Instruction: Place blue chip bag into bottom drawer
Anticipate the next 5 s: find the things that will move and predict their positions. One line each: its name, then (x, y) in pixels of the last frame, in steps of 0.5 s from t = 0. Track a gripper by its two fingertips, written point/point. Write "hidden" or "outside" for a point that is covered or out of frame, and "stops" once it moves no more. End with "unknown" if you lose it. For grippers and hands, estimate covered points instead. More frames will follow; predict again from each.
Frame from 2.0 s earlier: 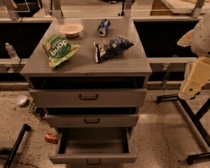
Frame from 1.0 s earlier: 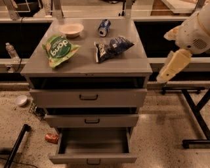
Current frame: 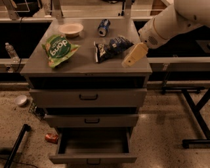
blue chip bag: (112, 49) (112, 49) (112, 49) (112, 49) (112, 49) (110, 48) (112, 47) (118, 53) (120, 63) (126, 85) (123, 99)
robot gripper: (124, 66)/(139, 32) (117, 66)/(131, 36) (112, 63)/(124, 37) (109, 59)/(120, 37) (108, 57)/(117, 36) (108, 52)/(115, 40) (110, 49)/(115, 40) (116, 55)/(121, 45) (119, 65)/(125, 54) (124, 87)/(130, 76) (122, 101)/(128, 89)

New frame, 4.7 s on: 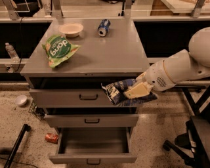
blue chip bag: (127, 93) (121, 102) (115, 111) (108, 122) (106, 129) (105, 135) (104, 134) (104, 134) (104, 136) (104, 138) (104, 141)
robot gripper: (126, 94)/(132, 83) (120, 104)/(126, 92) (114, 113)/(120, 101) (108, 123)/(113, 112) (106, 131)/(111, 120) (105, 137)/(110, 127) (104, 137)/(109, 127) (103, 137)/(108, 127) (103, 139)/(108, 129) (103, 141)/(108, 131) (103, 143)/(108, 134)

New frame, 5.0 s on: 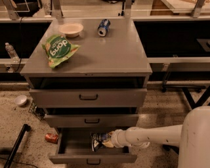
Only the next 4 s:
robot gripper: (103, 143)/(108, 134) (102, 145)/(107, 136) (102, 145)/(107, 137) (102, 145)/(107, 136) (101, 143)/(106, 134) (102, 142)/(106, 133) (102, 144)/(108, 131) (104, 143)/(110, 131) (108, 136)/(110, 134)

